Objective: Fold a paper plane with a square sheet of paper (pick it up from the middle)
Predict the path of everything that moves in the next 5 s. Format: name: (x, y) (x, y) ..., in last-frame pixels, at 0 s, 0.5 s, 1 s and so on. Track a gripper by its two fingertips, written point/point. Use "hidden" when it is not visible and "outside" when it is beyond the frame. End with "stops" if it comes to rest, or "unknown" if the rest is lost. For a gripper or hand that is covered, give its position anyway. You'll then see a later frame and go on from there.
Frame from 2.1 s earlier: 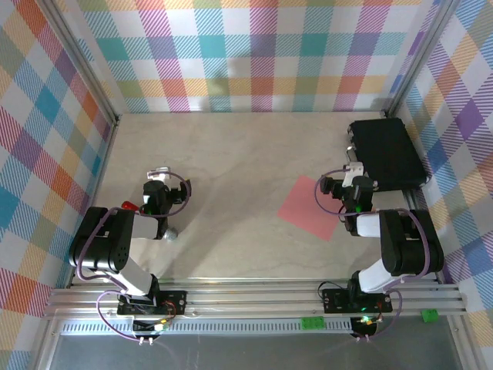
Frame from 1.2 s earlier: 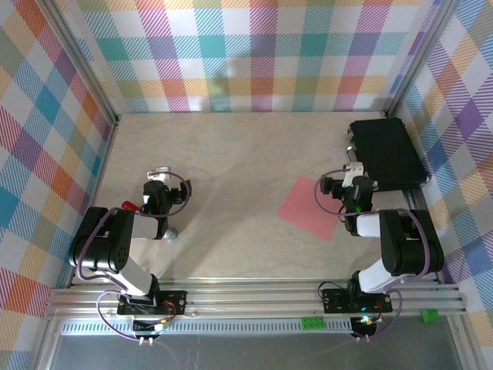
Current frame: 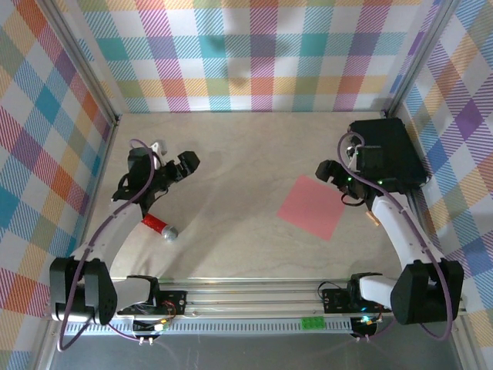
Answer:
pink square paper sheet: (312, 207) (312, 207) (290, 208) (268, 210) (246, 211) (246, 211) (246, 211) (246, 210) (244, 212) (241, 217) (240, 217)
robot's left gripper: (178, 169)/(197, 159) (215, 189)/(234, 179) (223, 191)/(241, 181) (219, 191)/(239, 181) (214, 201)/(238, 193) (233, 210)/(256, 212) (236, 209)/(257, 212) (237, 211)/(255, 213) (236, 210)/(256, 213) (231, 216)/(254, 218) (230, 216)/(254, 217)
robot's right gripper: (321, 171)/(342, 182) (315, 195)/(326, 204) (301, 199)/(313, 206) (256, 201)/(268, 205) (254, 184)/(269, 190) (291, 188)/(312, 199) (291, 187)/(312, 198) (292, 190)/(313, 202) stops

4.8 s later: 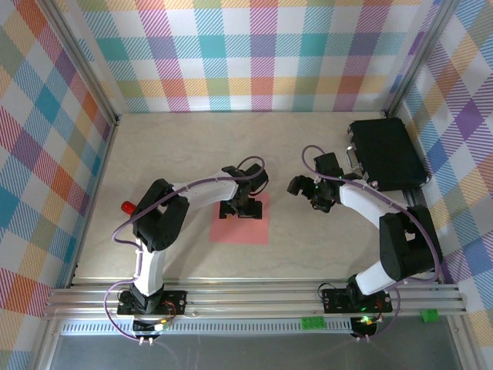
pink square paper sheet: (240, 217) (240, 217) (239, 217) (246, 211) (267, 197) (260, 206) (258, 209) (257, 208) (257, 207) (253, 207) (252, 207)
robot's left gripper: (230, 216)/(253, 218) (228, 221)/(250, 223) (229, 222)/(246, 223) (239, 209)/(246, 208) (259, 202)/(264, 199) (248, 213)/(252, 211) (247, 214)/(252, 212) (237, 216)/(247, 212) (235, 212)/(252, 207) (235, 213)/(249, 210) (234, 213)/(244, 211)
robot's right gripper: (292, 191)/(313, 203) (291, 192)/(312, 203) (291, 192)/(312, 204) (291, 191)/(311, 203) (286, 184)/(300, 194) (273, 207)/(275, 208) (263, 210)/(264, 210) (264, 212)/(264, 212) (263, 212)/(263, 212) (263, 202)/(266, 204) (269, 197)/(273, 199)

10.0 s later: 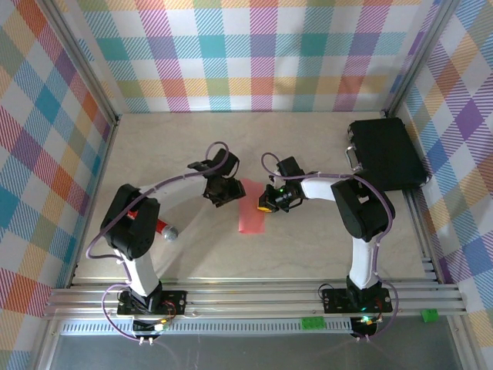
robot's left gripper: (228, 201)/(241, 197) (252, 199)/(253, 199) (251, 209)/(251, 209) (243, 208)/(243, 208) (243, 196)/(243, 196) (246, 202)/(246, 201) (234, 193)/(234, 193) (246, 194)/(246, 194) (230, 189)/(230, 189) (248, 188)/(248, 188) (232, 179)/(232, 179)

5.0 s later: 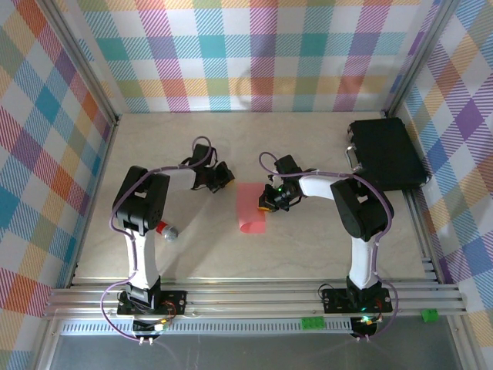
robot's left gripper: (232, 179)/(232, 179) (245, 184)/(245, 184) (244, 211)/(244, 211) (237, 213)/(237, 213) (240, 212)/(240, 212) (243, 220)/(243, 220) (224, 225)/(224, 224) (242, 215)/(242, 215) (227, 221)/(227, 221) (230, 208)/(232, 207) (243, 205)/(247, 203)
robot's right gripper: (261, 212)/(262, 212) (261, 211)/(262, 212) (261, 211)/(262, 212) (261, 211)/(262, 212) (261, 211)/(261, 211) (260, 209)/(260, 209) (260, 209)/(260, 209) (260, 209)/(260, 209) (260, 209)/(260, 209) (264, 210)/(266, 210) (273, 208)/(282, 212)

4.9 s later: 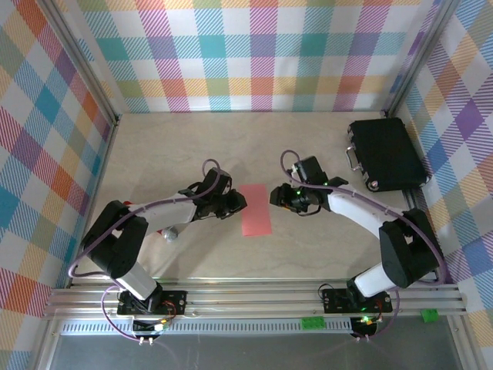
robot's left gripper: (241, 206)/(244, 204) (245, 200)/(246, 199) (245, 201)/(246, 201) (245, 201)/(246, 201) (245, 201)/(246, 201) (245, 201)/(246, 201) (244, 202)/(245, 201) (245, 201)/(245, 201) (248, 201)/(248, 201) stops
robot's right gripper: (270, 202)/(279, 205) (272, 219)/(280, 223) (271, 223)/(279, 227) (270, 226)/(275, 230) (267, 227)/(272, 230) (267, 225)/(270, 228) (269, 227)/(270, 227) (271, 227)/(271, 227) (268, 224)/(269, 224) (258, 217)/(259, 217) (257, 215)/(258, 215)

